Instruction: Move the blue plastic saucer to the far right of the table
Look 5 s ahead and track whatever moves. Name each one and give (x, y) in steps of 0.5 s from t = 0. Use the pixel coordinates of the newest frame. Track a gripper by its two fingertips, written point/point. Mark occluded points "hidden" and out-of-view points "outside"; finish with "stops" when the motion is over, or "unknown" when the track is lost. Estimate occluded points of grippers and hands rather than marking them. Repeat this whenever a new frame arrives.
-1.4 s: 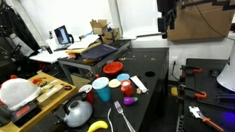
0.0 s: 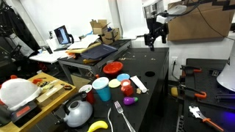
gripper: (163, 44)/(153, 51) (154, 51)/(143, 57) (148, 56)/(138, 61) (142, 65)/(132, 69) (140, 72)/(131, 77) (137, 72)/(128, 76) (133, 69)/(123, 73) (133, 71)/(123, 74) (131, 73)/(122, 75) (128, 75)/(120, 76) (126, 77)/(122, 78)

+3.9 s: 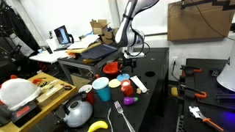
blue plastic saucer: (123, 77) (123, 78) (122, 78) (120, 78) (122, 77) (127, 73) (131, 69) (133, 61) (135, 55) (137, 52) (138, 51)
gripper: (132, 73)/(122, 74) (129, 75)/(120, 75) (126, 77)/(122, 78) (123, 77)/(121, 77) (125, 74)/(123, 74) (130, 71)/(129, 71) (134, 66)/(133, 66) (136, 58)/(134, 58) (138, 52)/(137, 52) (141, 48)/(140, 48) (142, 48)/(140, 48)

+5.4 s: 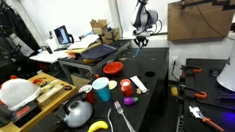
blue plastic saucer: (138, 52) (140, 55) stops
gripper: (141, 49)/(140, 49) (142, 50)/(139, 50) (144, 51)/(137, 51) (141, 54)/(131, 55) (144, 56)/(135, 59) (144, 54)/(137, 59) (141, 54)/(134, 59) (141, 54)/(134, 59) (141, 55)/(135, 60) (141, 58)/(134, 61) (137, 59)/(131, 62)

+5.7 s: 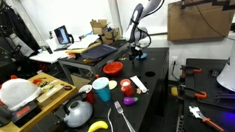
blue plastic saucer: (141, 56) (143, 54) (144, 52) stops
gripper: (140, 60)/(134, 64) (142, 57)/(137, 61) (145, 54)/(139, 59) (146, 54)/(141, 59) (144, 53)/(139, 58) (142, 50)/(137, 56) (137, 47)/(133, 53) (134, 46)/(129, 52) (132, 46)/(128, 53) (132, 44)/(127, 50) (130, 43)/(126, 50)

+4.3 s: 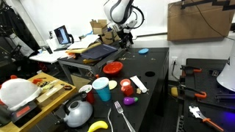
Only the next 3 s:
gripper: (132, 44)/(127, 51) (131, 43)/(126, 50) (130, 42)/(126, 49) (130, 38)/(125, 45) (127, 32)/(121, 38) (126, 32)/(121, 38) (124, 32)/(118, 38)

